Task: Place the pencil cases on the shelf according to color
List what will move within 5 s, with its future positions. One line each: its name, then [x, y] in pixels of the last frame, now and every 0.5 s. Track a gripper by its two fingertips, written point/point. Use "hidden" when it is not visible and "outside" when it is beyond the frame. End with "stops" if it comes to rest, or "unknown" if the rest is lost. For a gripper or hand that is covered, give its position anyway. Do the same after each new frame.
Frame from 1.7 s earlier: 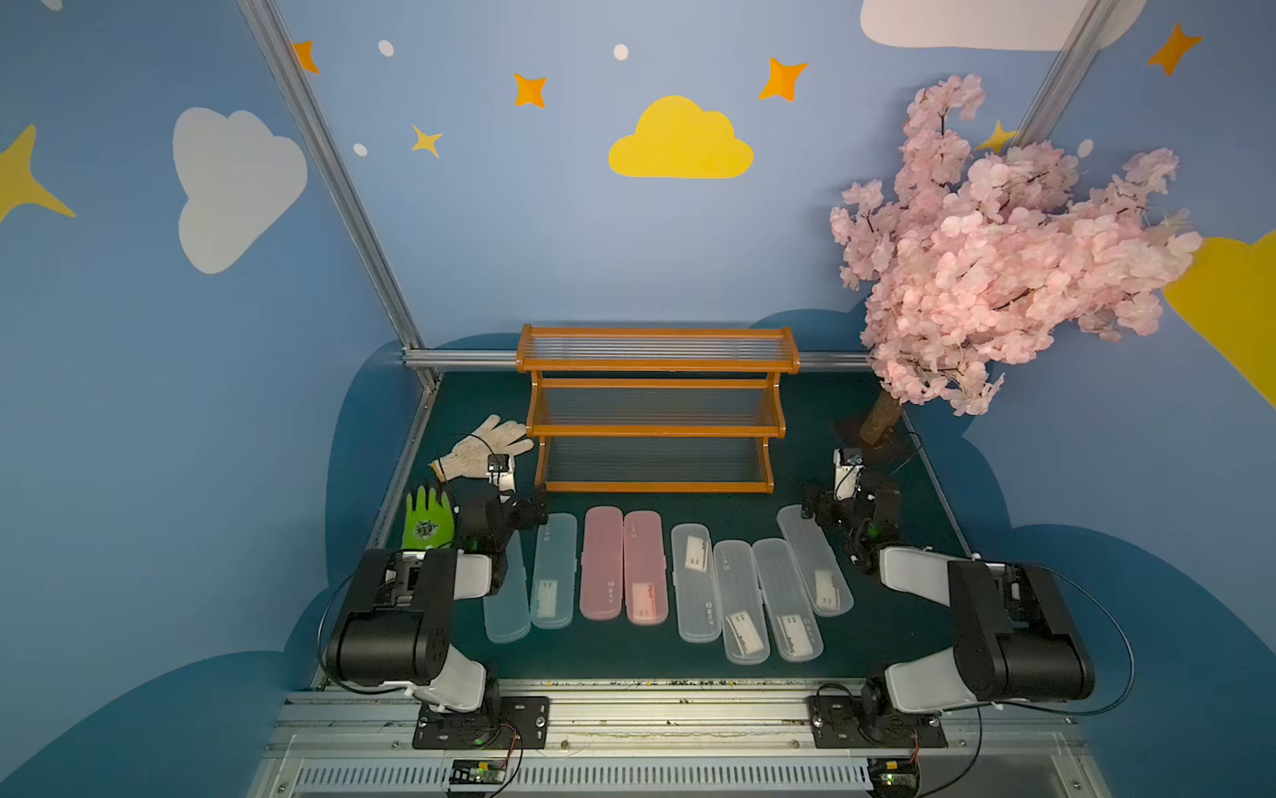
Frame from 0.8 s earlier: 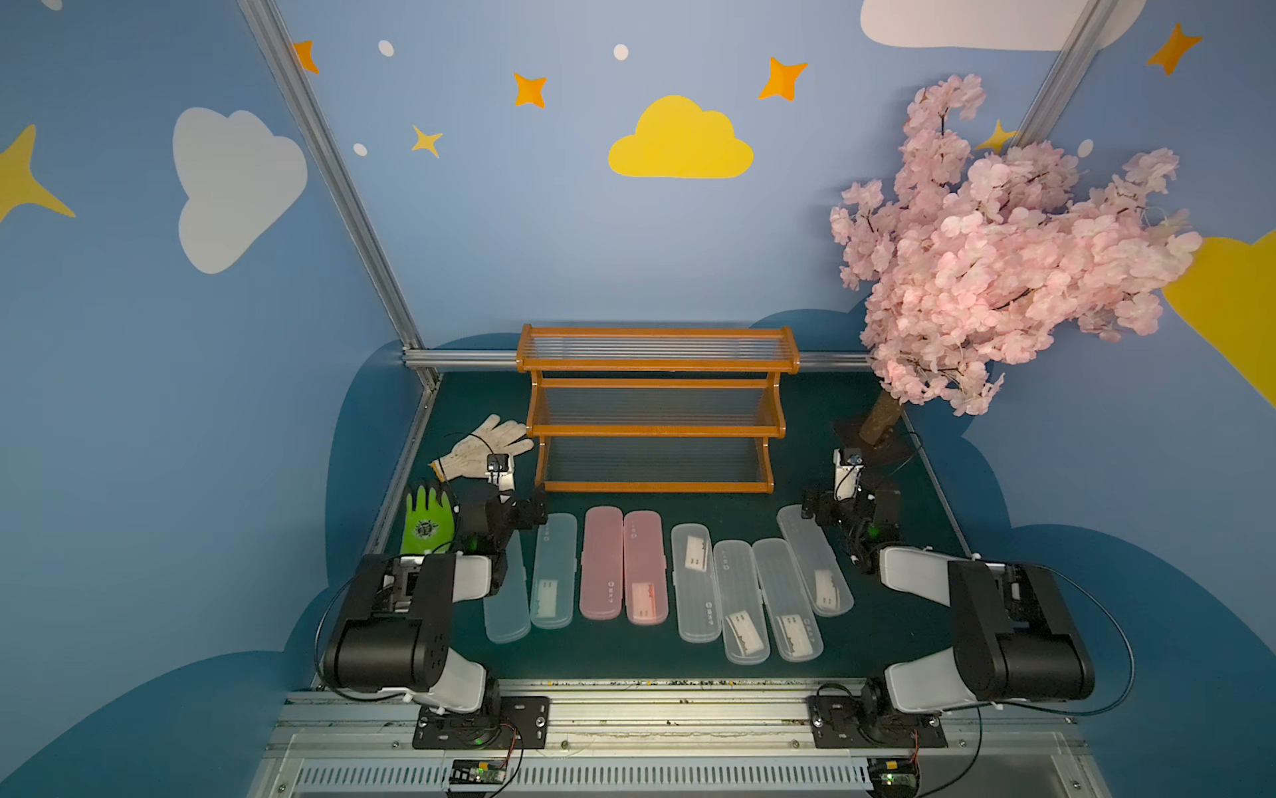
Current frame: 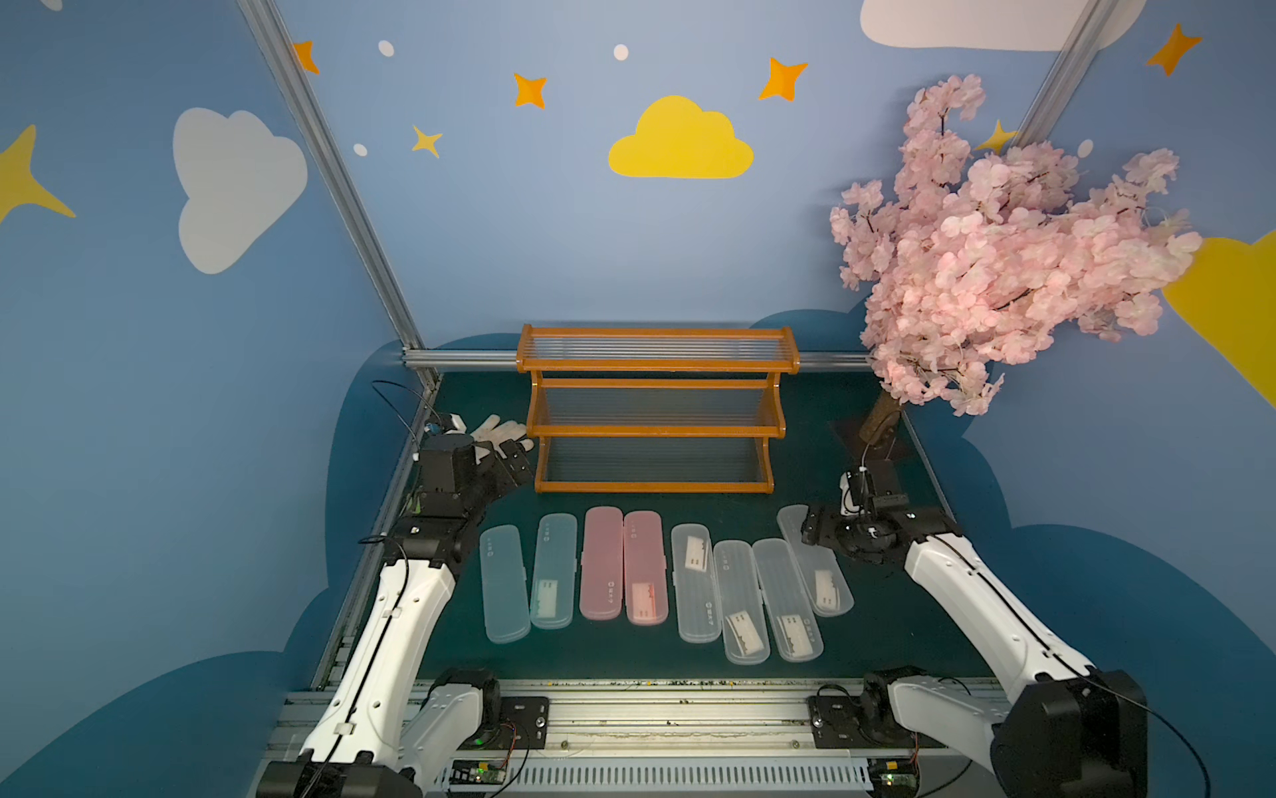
clear pencil case: [815, 561] [815, 559] [821, 556] [829, 553] [825, 553] [818, 553] [814, 554] [799, 546] [762, 527] [756, 510] [743, 488]
left gripper: [522, 443]/[530, 469] [544, 457]/[550, 483] [560, 465]/[566, 490] [568, 465]/[573, 489] [572, 465]/[576, 489] [575, 465]/[579, 489] [576, 464]/[580, 488] [577, 442]/[580, 469] [580, 387]/[580, 415] stops
right gripper: [801, 539]/[807, 511] [793, 544]/[800, 516] [795, 542]/[803, 515] [805, 541]/[813, 515] [796, 554]/[806, 528] [786, 565]/[797, 539] [786, 578]/[795, 551] [778, 578]/[785, 548] [756, 569]/[754, 533] stops

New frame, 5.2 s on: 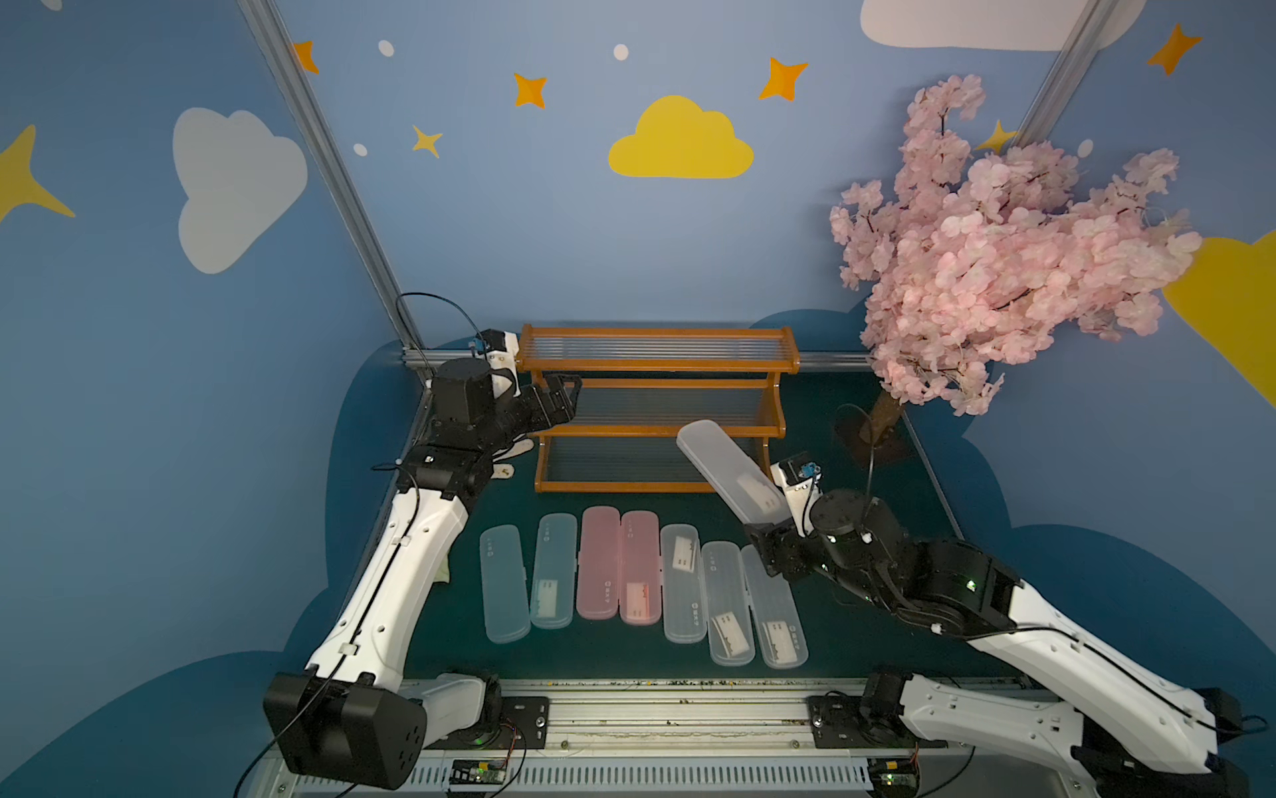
clear pencil case: [734, 475] [746, 389] [756, 365] [760, 350] stops
clear pencil case: [774, 604] [774, 604] [774, 604] [774, 604] [774, 604] [774, 604] [774, 604] [774, 604] [774, 604] [776, 593] [778, 578]
left gripper: [576, 379]/[576, 409] [586, 375]/[586, 405] [590, 388]/[589, 416] [595, 393]/[592, 421] [598, 393]/[594, 421] [598, 393]/[594, 421] [591, 432]/[586, 460] [584, 467]/[580, 493] stops
right gripper: [760, 567]/[752, 527] [762, 491]/[760, 451] [756, 435]/[754, 398] [753, 407]/[751, 372] [751, 396]/[751, 361] [750, 385]/[754, 347] [786, 489]/[788, 451] [766, 594]/[768, 558] [746, 600]/[744, 567] [751, 590]/[752, 557] [760, 593]/[761, 559]

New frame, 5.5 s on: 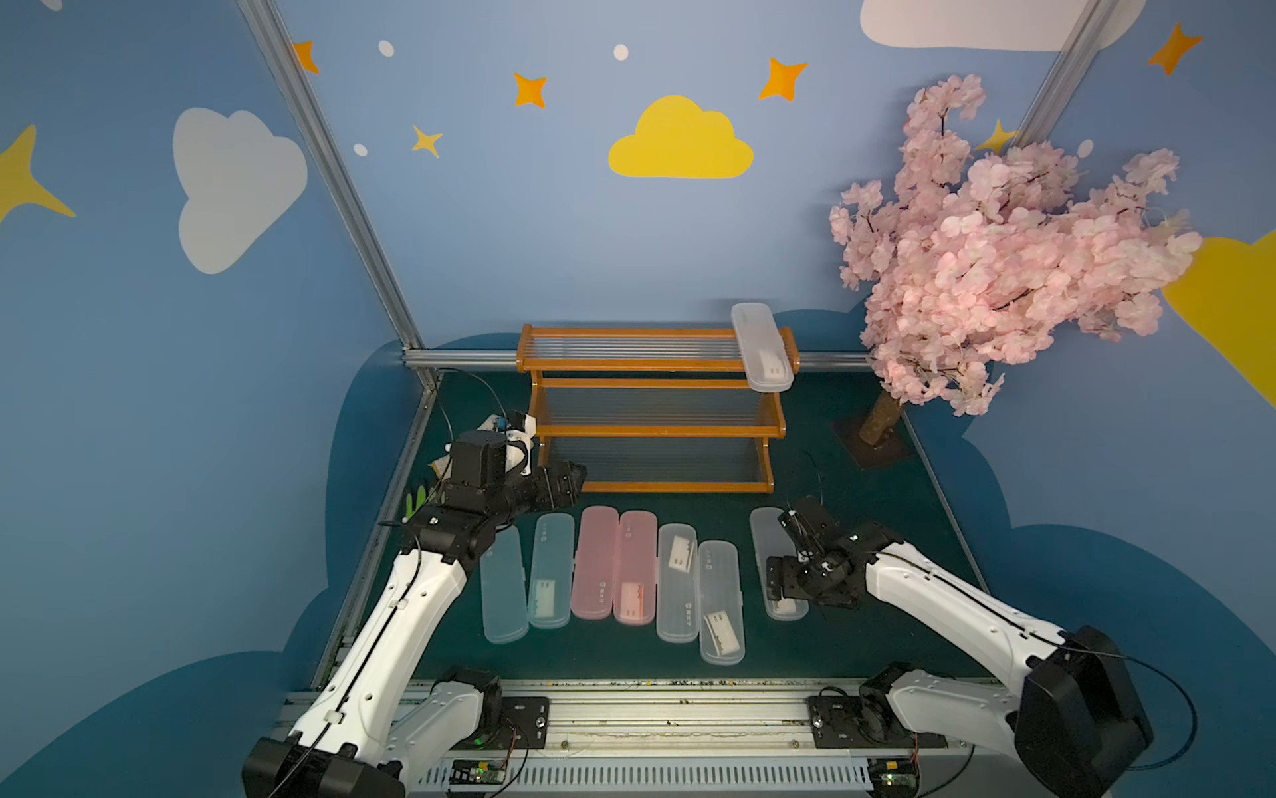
clear pencil case: [780, 563] [778, 564] [777, 565] [770, 557] [748, 529] [727, 501] [704, 460] [686, 400] [695, 358] [704, 330] [708, 346]
left gripper: [584, 467]/[580, 493] [585, 467]/[581, 493] [587, 467]/[583, 493] [593, 463]/[588, 489] [611, 447]/[604, 474] [629, 432]/[620, 460] stops
right gripper: [768, 597]/[770, 561] [760, 600]/[762, 567] [756, 605]/[758, 573] [753, 603]/[754, 571] [736, 585]/[735, 551] [718, 566]/[716, 531] [697, 535]/[694, 499] [680, 483]/[676, 448] [681, 434]/[680, 398] [686, 400]/[685, 366] [688, 394]/[688, 358]

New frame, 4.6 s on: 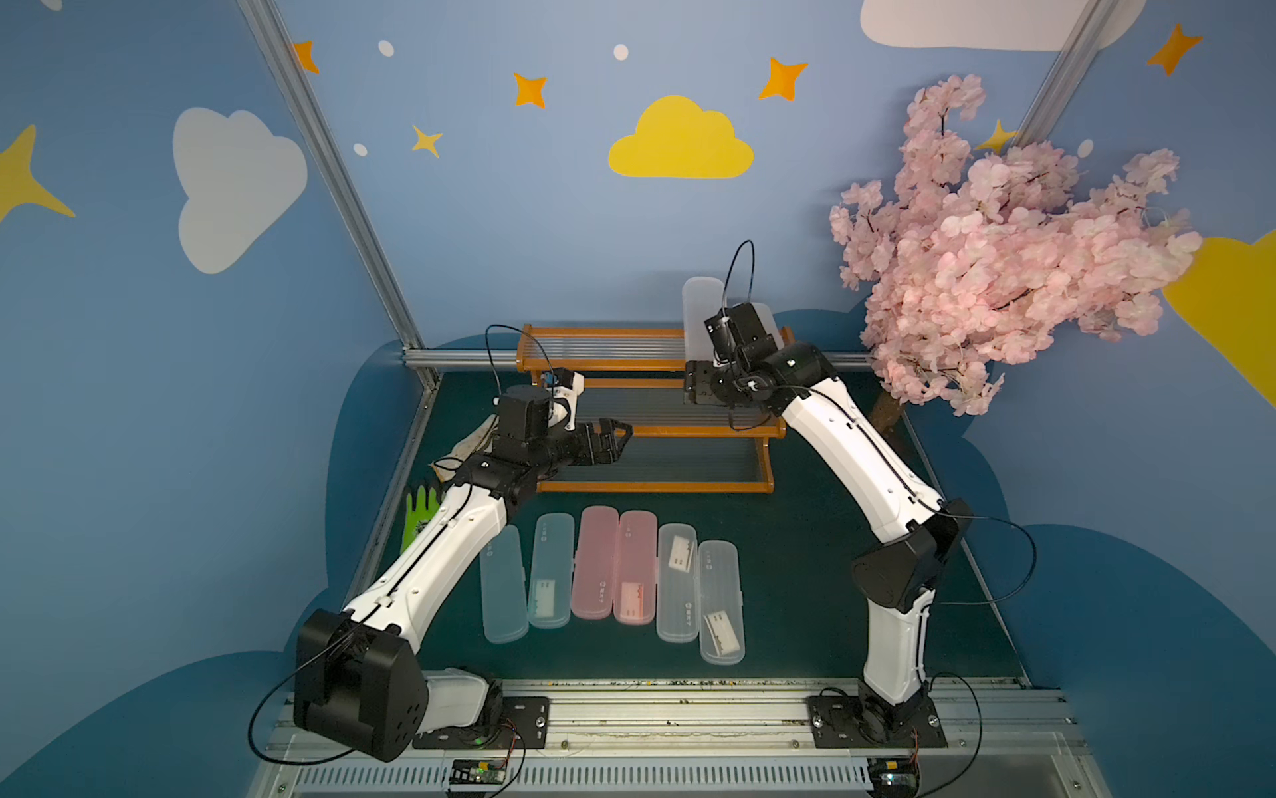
clear pencil case: [720, 602] [720, 602] [720, 602] [720, 602] [720, 602] [723, 602] [737, 601] [744, 599] [742, 598] [739, 593] [732, 540]
right gripper: [688, 399]/[686, 365] [688, 393]/[688, 357] [690, 389]/[690, 353] [715, 438]/[717, 399] [727, 549]/[729, 512] [711, 604]/[709, 568] [724, 617]/[721, 579] [741, 648]/[732, 610] [736, 659]/[729, 622] [731, 658]/[725, 620] [724, 616]/[716, 578]

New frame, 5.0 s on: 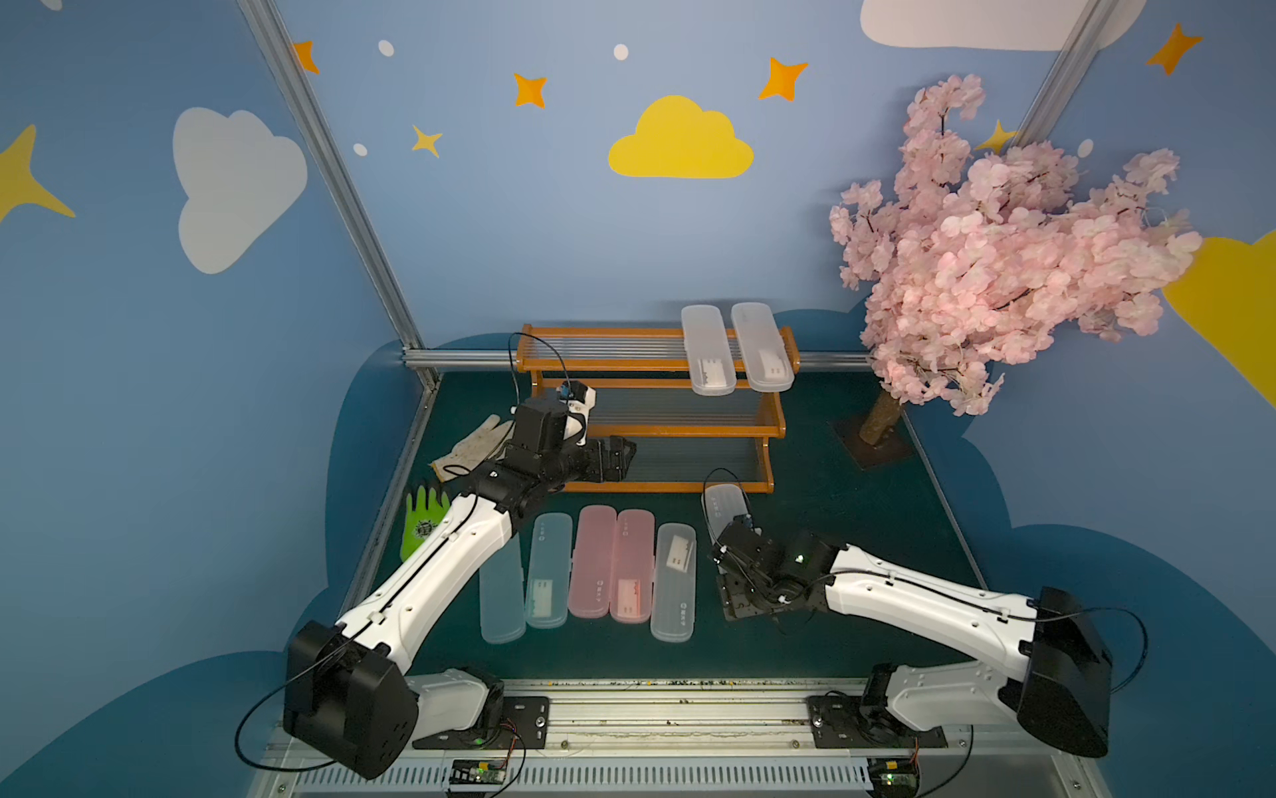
clear pencil case: [734, 543] [712, 509] [683, 474] [654, 420] [647, 359] [651, 330] [649, 347] stops
left gripper: [636, 443]/[626, 471] [622, 473]/[614, 503] [626, 464]/[618, 495] [624, 423]/[617, 455] [610, 417]/[604, 448] [608, 423]/[602, 453] [610, 423]/[604, 453] [608, 421]/[602, 453] [589, 453]/[585, 484] [576, 484]/[574, 513] [561, 514]/[559, 544]
right gripper: [726, 618]/[718, 581] [704, 583]/[698, 543] [676, 550]/[670, 510] [649, 506]/[645, 466] [635, 446]/[632, 407] [631, 410]/[631, 375] [629, 408]/[629, 372] [630, 407]/[630, 369] [669, 500]/[669, 460] [693, 601]/[693, 563] [651, 620]/[646, 582]

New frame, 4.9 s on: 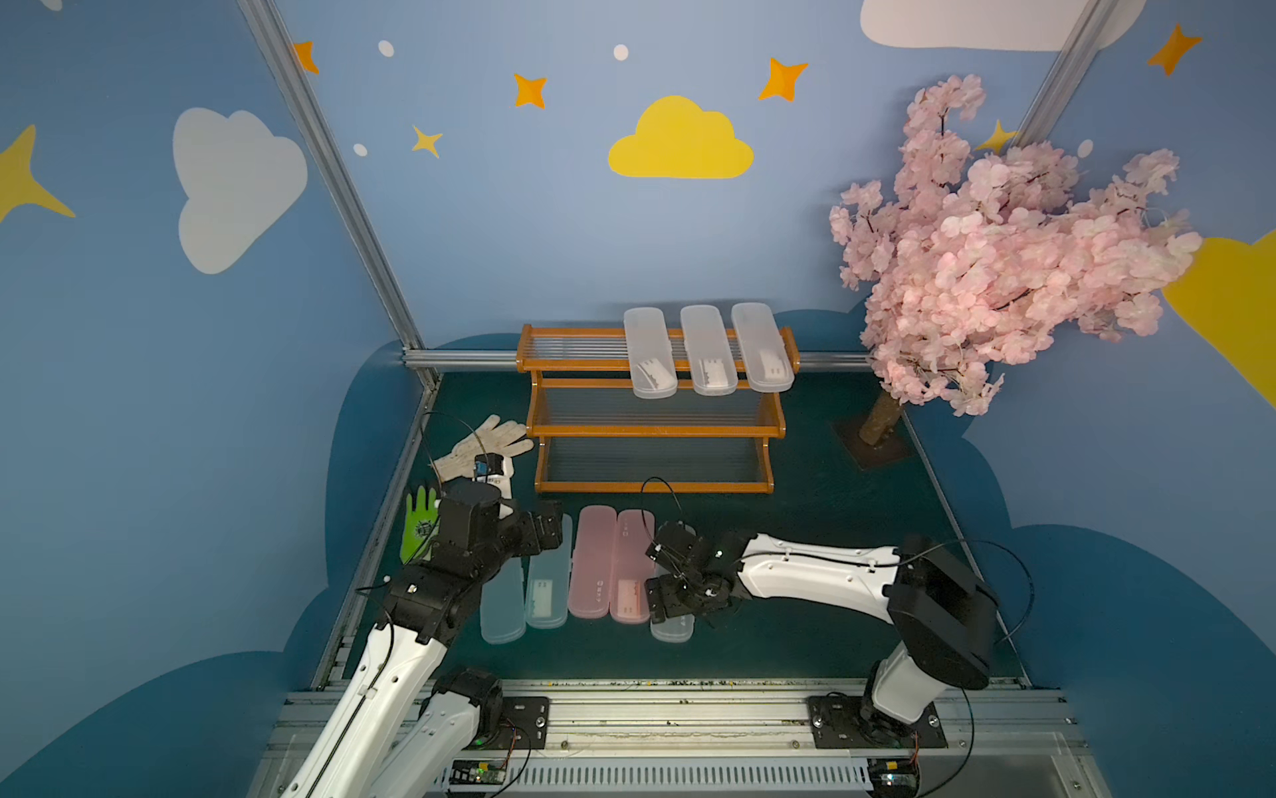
clear pencil case: [674, 583] [678, 581] [690, 584] [692, 585] [692, 585] [695, 569] [664, 499] [603, 403] [593, 342] [595, 325] [589, 347]
left gripper: [560, 515]/[558, 545] [566, 509]/[564, 541] [575, 510]/[571, 542] [570, 512]/[567, 543] [571, 513]/[567, 543] [577, 452]/[573, 487] [561, 429]/[560, 462] stops
right gripper: [650, 620]/[646, 583] [654, 616]/[650, 581] [671, 625]/[665, 587] [678, 648]/[671, 610] [672, 655]/[666, 617] [681, 642]/[672, 604] [662, 594]/[652, 553] [602, 501]/[595, 461] [587, 438]/[582, 399] [582, 413]/[578, 377] [572, 413]/[570, 375]

